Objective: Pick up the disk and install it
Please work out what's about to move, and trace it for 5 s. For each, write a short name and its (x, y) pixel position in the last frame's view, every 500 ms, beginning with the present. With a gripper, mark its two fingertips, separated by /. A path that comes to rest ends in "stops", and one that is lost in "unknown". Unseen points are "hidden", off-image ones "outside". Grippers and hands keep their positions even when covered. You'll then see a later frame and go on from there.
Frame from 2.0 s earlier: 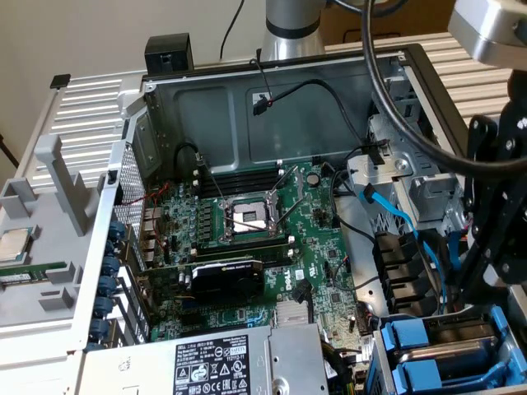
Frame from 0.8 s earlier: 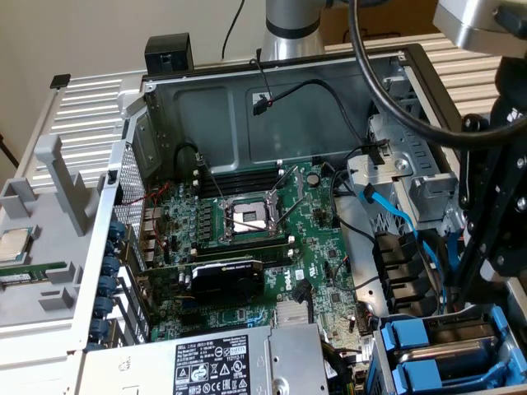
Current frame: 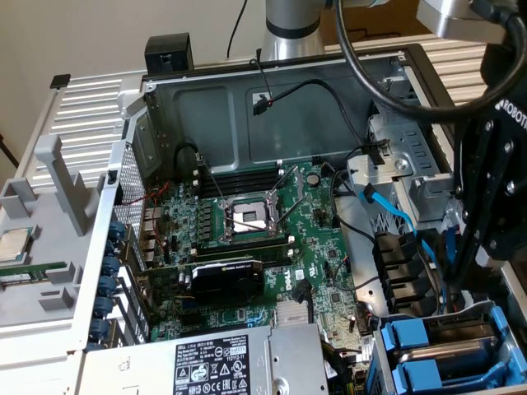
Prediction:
black SATA power connector: (462, 289) (461, 288) (460, 288) (460, 289) (460, 289) (460, 290) (459, 294) (457, 298) (457, 299) stops
black Robotiq gripper: (464, 292)/(459, 281) (462, 292)/(457, 280) (461, 291)/(456, 280) (462, 292)/(457, 280) (462, 292)/(457, 281) (462, 293)/(457, 282) (461, 298)/(456, 287) (459, 302)/(454, 291) (459, 303)/(454, 291) stops

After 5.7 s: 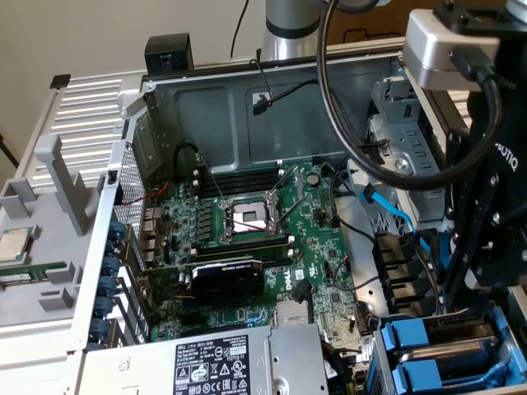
black SATA power connector: (457, 306) (456, 308) (456, 310) (455, 312) (455, 313) (456, 314) (457, 315) (456, 316) stops
black Robotiq gripper: (459, 310)/(454, 299) (458, 312)/(453, 301) (457, 314)/(452, 302) (457, 316)/(452, 304) (457, 317)/(452, 306) (457, 318)/(452, 307) (458, 319)/(453, 307) (458, 320)/(453, 308) stops

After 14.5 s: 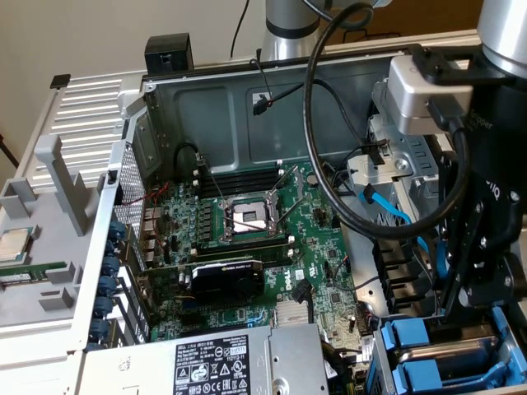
black Robotiq gripper: (456, 323)/(451, 312) (456, 324)/(451, 312) (456, 324)/(451, 312) (455, 324)/(450, 313) (455, 324)/(450, 313) (455, 324)/(450, 313) (455, 324)/(450, 313) (457, 327)/(450, 310) (458, 329)/(449, 308) (461, 327)/(451, 303) (464, 319)/(454, 296)

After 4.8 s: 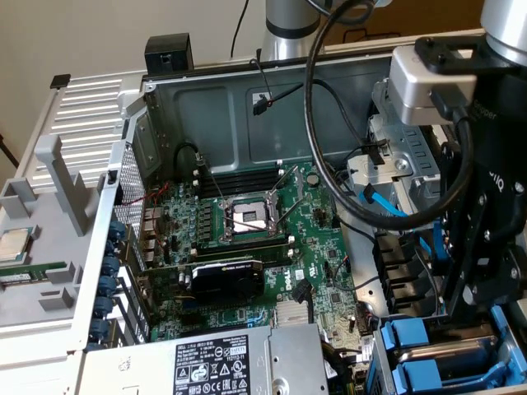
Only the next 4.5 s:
black Robotiq gripper: (463, 324)/(453, 300) (465, 312)/(455, 289) (468, 300)/(458, 277) (469, 297)/(459, 274) (467, 294)/(460, 277) (466, 289)/(462, 281) (466, 290)/(463, 283) (469, 296)/(465, 289) (476, 300)/(473, 293) (483, 302)/(479, 295)

